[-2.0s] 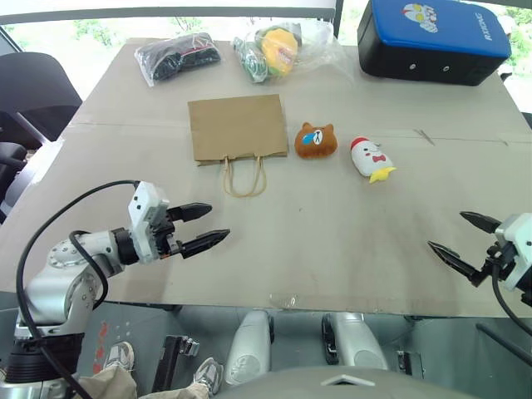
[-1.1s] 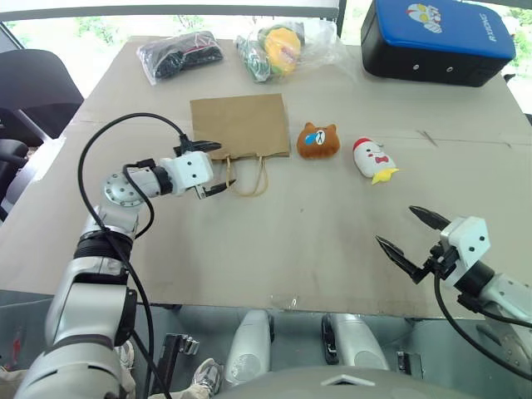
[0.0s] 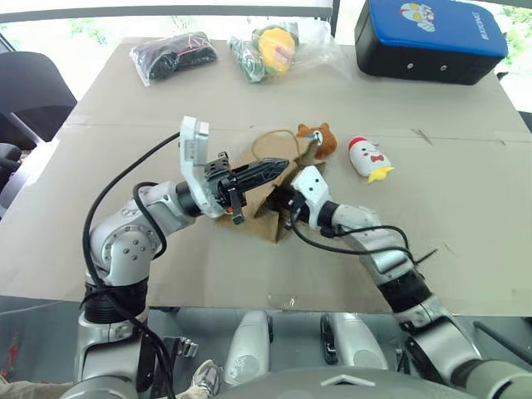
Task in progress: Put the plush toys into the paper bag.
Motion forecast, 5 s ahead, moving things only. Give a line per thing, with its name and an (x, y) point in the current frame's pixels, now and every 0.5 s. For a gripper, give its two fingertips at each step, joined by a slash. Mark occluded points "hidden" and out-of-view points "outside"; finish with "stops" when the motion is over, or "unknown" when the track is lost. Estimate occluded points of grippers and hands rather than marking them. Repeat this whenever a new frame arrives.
brown paper bag: (268, 187) (241, 179) (244, 183) (242, 176) (241, 171) (245, 170) (242, 167) (230, 161) (223, 156) (237, 166) (254, 185)
brown bear plush: (316, 141) (316, 141) (316, 141) (316, 141) (316, 141) (314, 141) (312, 140) (311, 141) (316, 123) (308, 118) (281, 158)
white chicken plush with red cap: (371, 159) (371, 159) (371, 159) (368, 159) (361, 148) (323, 151) (268, 179) (245, 176) (236, 169) (255, 173) (274, 180)
left gripper: (286, 161)/(289, 163) (245, 106)/(248, 109) (214, 123)/(217, 126) (224, 123)/(227, 126) (229, 117)/(232, 120) (241, 118)/(244, 121) (235, 121)/(237, 123) (190, 116)/(193, 119) (190, 109)/(193, 112) (236, 105)/(239, 108) (265, 113)/(269, 116)
right gripper: (267, 193)/(265, 199) (254, 195)/(253, 201) (257, 199)/(255, 204) (337, 148)/(328, 156) (356, 131)/(349, 144) (318, 133)/(310, 146) (277, 157)/(270, 171) (299, 141)/(293, 159) (316, 117)/(311, 129) (309, 112)/(305, 124) (278, 151)/(280, 171)

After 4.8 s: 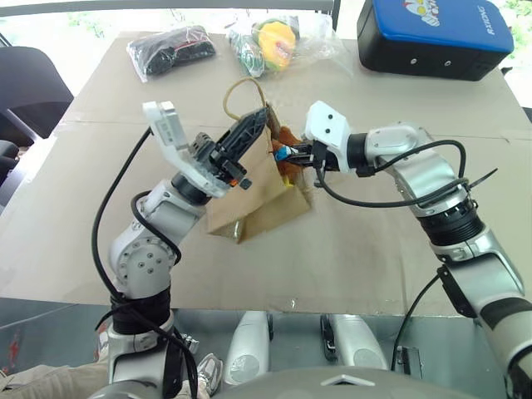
brown paper bag: (258, 180) (249, 192) (255, 195) (275, 182) (275, 177) (267, 182) (289, 171) (303, 166) (308, 162) (309, 157) (310, 162)
brown bear plush: (286, 152) (275, 167) (268, 176) hidden (283, 156) (270, 164) (296, 155) (310, 152) (310, 149) hidden hidden
white chicken plush with red cap: (274, 180) hidden hidden hidden (287, 181) (278, 195) (304, 184) (317, 180) hidden hidden hidden
left gripper: (265, 107)/(269, 110) (266, 122)/(269, 125) (272, 117)/(275, 119) (268, 100)/(271, 103) (238, 124)/(240, 127) (220, 148)/(223, 150) (245, 138)/(250, 141) (256, 153)/(267, 166) (281, 175)/(300, 200) (279, 166)/(288, 175) (275, 156)/(281, 169)
right gripper: (283, 146)/(280, 159) (270, 157)/(279, 189) (281, 152)/(289, 197) (339, 133)/(327, 173) (361, 148)/(339, 171) (319, 160)/(308, 164) (330, 130)/(320, 137) (344, 155)/(334, 166) (307, 190)/(303, 196) (330, 183)/(317, 200) (390, 182)/(365, 214)

